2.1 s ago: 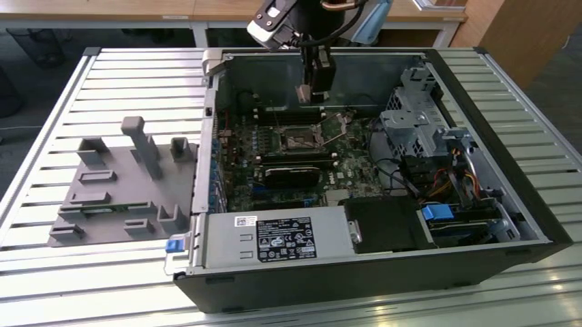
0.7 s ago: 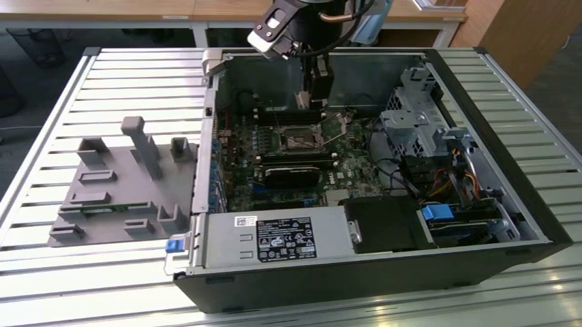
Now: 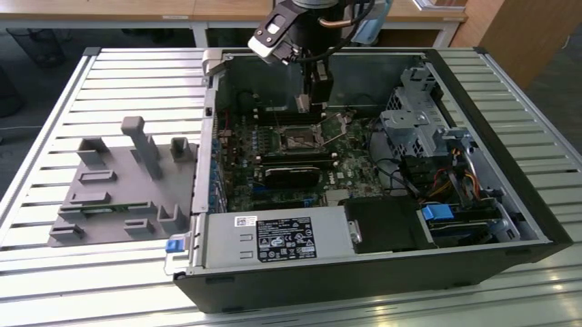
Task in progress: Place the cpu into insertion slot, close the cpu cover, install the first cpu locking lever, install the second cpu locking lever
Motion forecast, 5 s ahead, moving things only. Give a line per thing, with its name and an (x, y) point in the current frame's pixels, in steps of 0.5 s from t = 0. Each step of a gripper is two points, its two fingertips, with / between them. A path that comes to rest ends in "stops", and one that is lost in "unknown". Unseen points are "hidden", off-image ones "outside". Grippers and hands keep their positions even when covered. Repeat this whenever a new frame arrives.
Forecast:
square silver CPU: (307, 103) (307, 106) (306, 109) (305, 108) (304, 110) (303, 112) (302, 115) (301, 118) (300, 121) stops
gripper: (314, 121)/(310, 104) (313, 124)/(309, 107) (312, 126)/(308, 110) (311, 124)/(307, 108) (310, 126)/(306, 110) (309, 129)/(305, 113) (308, 131)/(305, 115) (307, 134)/(303, 118) (305, 137)/(302, 121) stops

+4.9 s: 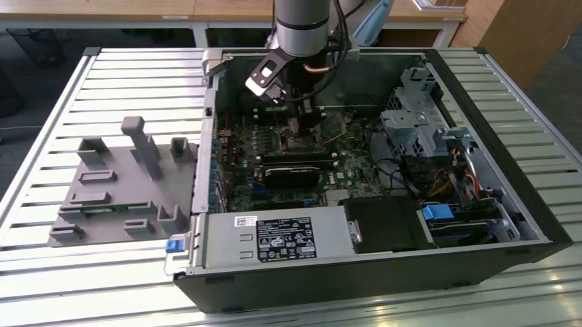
square silver CPU: (300, 124) (299, 128) (298, 131) (298, 131) (298, 132) stops

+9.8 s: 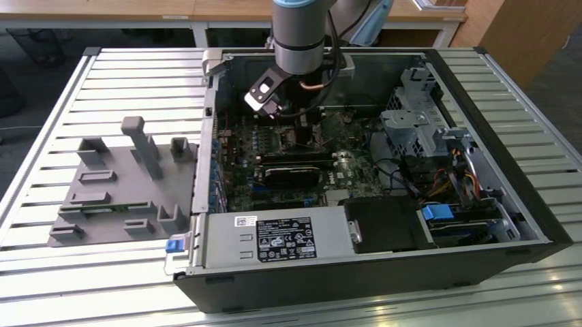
gripper: (301, 152)/(298, 134) (302, 150)/(299, 134) (302, 147)/(300, 138) (301, 142)/(301, 141) (300, 141)/(300, 140) (300, 139)/(300, 139) (300, 138)/(300, 138) (300, 137)/(300, 137) (300, 135)/(300, 135) (300, 129)/(300, 129) (301, 122)/(301, 121)

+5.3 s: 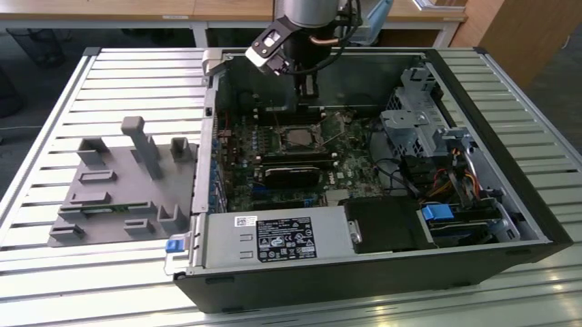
gripper: (301, 119)/(301, 118) (301, 119)/(301, 119) (302, 123)/(302, 123) (304, 124)/(304, 124) (309, 124)/(309, 124) (311, 123)/(311, 123) (313, 123)/(313, 123) (314, 122)/(314, 122) (314, 122)/(314, 122) (320, 122)/(320, 122) (326, 121)/(325, 121)

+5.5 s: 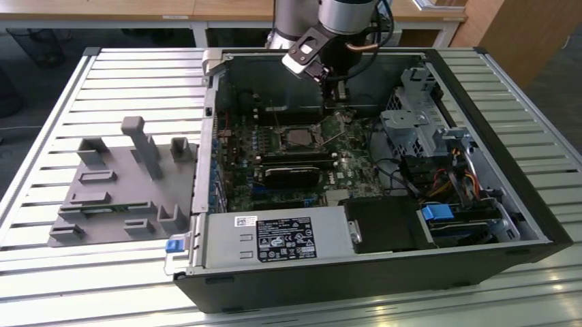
gripper: (326, 121)/(326, 121) (330, 121)/(330, 121) (335, 121)/(335, 121) (337, 122)/(337, 121) (340, 122)/(339, 122) (343, 122)/(343, 122) (346, 122)/(346, 122) stops

